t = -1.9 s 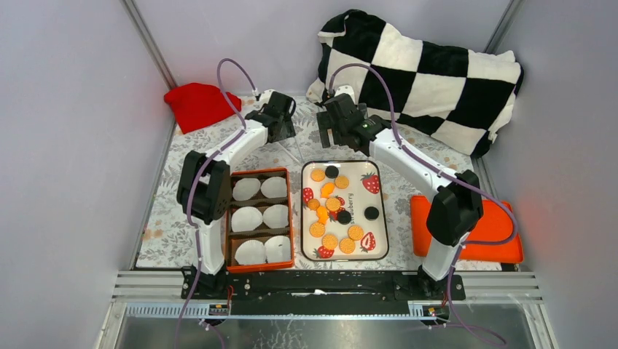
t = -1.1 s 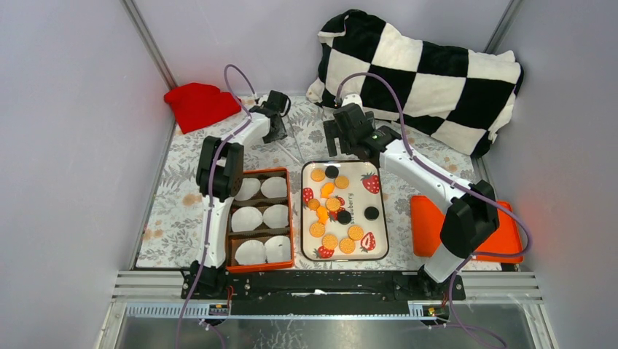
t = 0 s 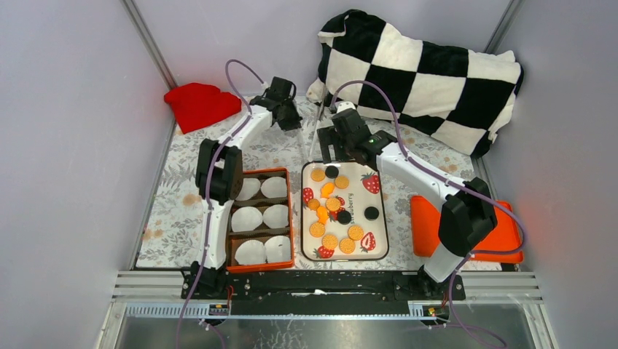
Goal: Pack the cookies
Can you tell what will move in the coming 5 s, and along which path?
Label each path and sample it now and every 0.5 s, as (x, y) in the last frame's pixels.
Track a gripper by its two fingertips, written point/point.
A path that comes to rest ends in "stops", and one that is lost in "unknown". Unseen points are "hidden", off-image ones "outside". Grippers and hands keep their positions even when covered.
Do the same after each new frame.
metal tongs: (309, 134) (336, 159) (335, 154) (333, 152) (332, 152) (332, 152) (334, 149) (335, 146) (336, 143) (338, 134) (345, 148)
robot's left gripper: (296, 125)/(296, 125) (327, 147)/(327, 147) (316, 146)/(316, 146) (309, 147)/(313, 144) (299, 143)/(314, 130) (274, 129)/(295, 116) (249, 131)/(271, 116) (241, 142)/(263, 127) (241, 144)/(263, 129) (242, 144)/(265, 130) (253, 147)/(277, 137)
robot's right gripper: (326, 155)/(352, 148) (341, 158)/(369, 152) (350, 168)/(378, 162) (347, 169)/(374, 163) (333, 161)/(358, 154) (322, 154)/(345, 147) (327, 161)/(350, 154) (325, 159)/(346, 153) (333, 157)/(340, 156) (335, 146)/(342, 144) (344, 161)/(352, 158)

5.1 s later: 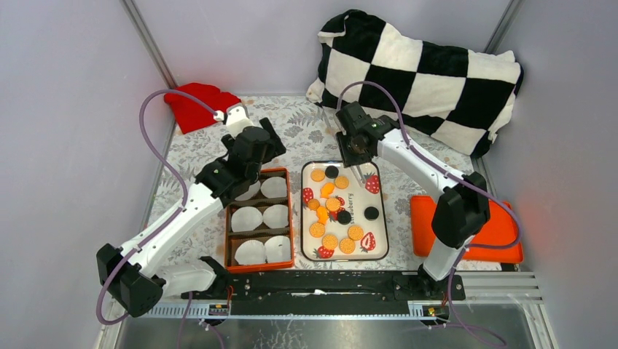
metal tongs: (347, 150) (353, 168) (362, 191) (366, 203) (363, 206) (359, 201) (322, 196) (296, 197) (292, 199) (307, 204) (336, 209)
round golden cookie: (341, 181) (341, 181) (345, 181) (347, 181) (347, 181) (343, 176) (304, 172) (276, 178) (273, 183) stops
robot's left gripper: (254, 148)/(278, 138) (256, 155)/(280, 146) (258, 157)/(282, 149) (257, 163)/(280, 155) (254, 163)/(278, 155) (249, 167)/(273, 157) (235, 165)/(261, 153) (217, 161)/(241, 145) (218, 164)/(244, 148) (218, 165)/(244, 150) (229, 164)/(255, 151)
robot's right gripper: (346, 165)/(355, 163) (352, 179)/(361, 176) (360, 216)/(369, 214) (365, 215)/(376, 213) (362, 219)/(374, 217) (359, 214)/(370, 212) (329, 194)/(339, 190) (300, 211)/(309, 205) (297, 212)/(306, 205) (300, 208)/(311, 202) (337, 222)/(350, 216)

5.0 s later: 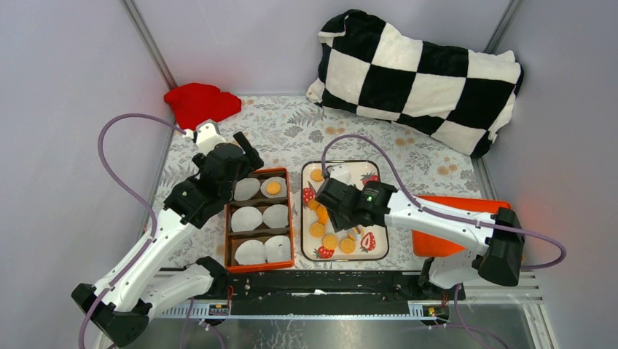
metal tongs: (336, 209) (330, 208) (329, 199) (325, 194) (300, 183) (268, 199) (270, 201) (309, 189) (349, 241) (354, 250) (353, 253)
round golden cookie: (318, 174) hidden hidden hidden (285, 156) hidden hidden (243, 190) stops
robot's left gripper: (229, 164)/(255, 151) (227, 164)/(253, 151) (227, 167)/(253, 154) (226, 167)/(252, 153) (194, 154)/(217, 133) (189, 152)/(211, 130) (192, 153)/(215, 134) (202, 152)/(225, 134) (212, 151)/(235, 134) (218, 155)/(241, 139) (224, 161)/(246, 145)
robot's right gripper: (337, 222)/(350, 217) (333, 221)/(346, 215) (329, 211)/(341, 206) (328, 210)/(337, 206) (301, 198)/(312, 193) (273, 215)/(281, 208) (269, 212)/(279, 204) (314, 205)/(327, 198) (343, 219)/(361, 214) (349, 234)/(370, 228) (352, 254)/(373, 248)

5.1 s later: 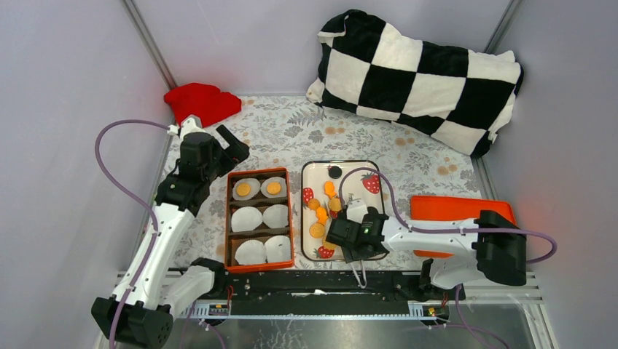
metal tongs: (352, 254) (352, 254) (352, 250) (351, 236) (349, 201) (349, 195) (353, 200) (353, 215) (351, 218) (346, 232) (351, 242)
orange box with paper cups: (259, 220) (259, 220) (259, 220) (259, 220) (259, 220) (260, 209) (264, 190) stops
strawberry print tray: (344, 210) (344, 210) (353, 210) (358, 209) stops
round golden cookie: (273, 188) (273, 188) (273, 188) (273, 188) (273, 188) (275, 179) (280, 163) stops
round golden cookie: (243, 190) (243, 190) (243, 190) (243, 190) (243, 190) (245, 180) (252, 163) (252, 163) (252, 163) hidden hidden
round golden cookie: (313, 204) (313, 204) (323, 178) (330, 158) stops
orange fish-shaped cookie: (329, 188) (329, 188) (347, 182) (356, 179) stops
orange fish-shaped cookie: (322, 215) (322, 215) (312, 213) (305, 209) stops
black sandwich cookie: (334, 172) (334, 172) (358, 172) (372, 172) stops
black sandwich cookie: (371, 213) (371, 213) (379, 217) (384, 219) hidden hidden hidden hidden hidden hidden hidden
robot's left gripper: (224, 161)/(246, 146) (225, 162)/(247, 147) (226, 168)/(248, 153) (239, 170)/(261, 157) (255, 176)/(276, 165) (263, 163)/(283, 152) (270, 144)/(290, 133) (271, 128)/(294, 119) (261, 144)/(286, 135) (257, 146)/(282, 137) (255, 150)/(279, 141)
robot's right gripper: (353, 254)/(374, 248) (348, 256)/(372, 250) (350, 258)/(357, 255) (346, 245)/(354, 242) (350, 229)/(359, 227) (353, 230)/(363, 227) (358, 233)/(367, 231) (357, 234)/(367, 232) (359, 225)/(371, 223) (344, 237)/(359, 232) (339, 243)/(361, 234)

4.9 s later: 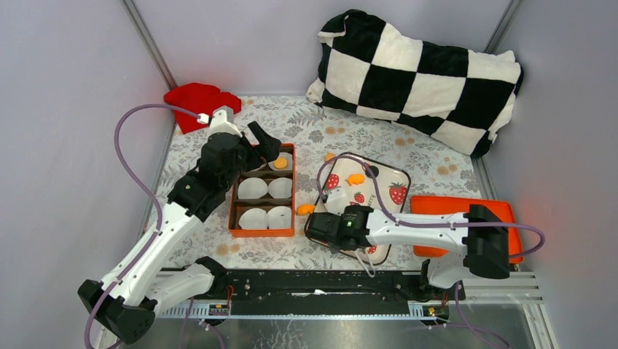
metal tongs: (351, 242) (351, 241) (349, 238) (331, 211) (299, 210) (304, 204) (306, 213) (308, 216) (308, 216) (340, 214) (361, 224)
round golden cookie: hidden (334, 198) (334, 196) (312, 175) (280, 178) (285, 171) (283, 178) (284, 181) (284, 187) stops
robot's left gripper: (255, 150)/(279, 141) (260, 162)/(284, 152) (261, 162)/(285, 153) (256, 160)/(280, 151) (245, 157)/(270, 146) (244, 157)/(269, 145) (244, 157)/(269, 145) (246, 157)/(271, 146) (246, 157)/(271, 146) (250, 158)/(275, 147) (260, 157)/(284, 148)
robot's right gripper: (339, 242)/(360, 233) (349, 251)/(369, 242) (352, 247)/(359, 244) (334, 227)/(343, 223) (306, 222)/(313, 217) (312, 220)/(319, 215) (312, 225)/(319, 220) (313, 229)/(322, 222) (315, 226)/(320, 222) (340, 223)/(346, 220) (359, 240)/(369, 236)

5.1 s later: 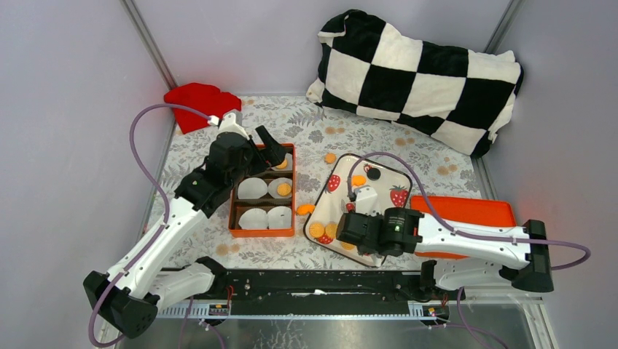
metal tongs: (366, 228) (371, 235) (370, 236) (368, 234) (366, 240) (363, 239) (331, 224) (276, 208) (267, 211) (273, 206) (280, 201)
robot's left gripper: (261, 157)/(285, 148) (262, 161)/(286, 152) (264, 166)/(286, 157) (266, 169)/(288, 160) (266, 172)/(288, 163) (267, 171)/(288, 163) (254, 163)/(275, 151) (212, 148)/(228, 128) (207, 149)/(224, 130) (208, 149)/(226, 131) (212, 148)/(230, 131)
robot's right gripper: (361, 242)/(371, 239) (367, 247)/(380, 244) (372, 247)/(385, 243) (374, 245)/(387, 241) (369, 248)/(382, 244) (374, 249)/(384, 246) (345, 231)/(354, 227) (283, 219)/(291, 213) (269, 219)/(276, 213) (272, 220)/(279, 213) (294, 205)/(302, 200)

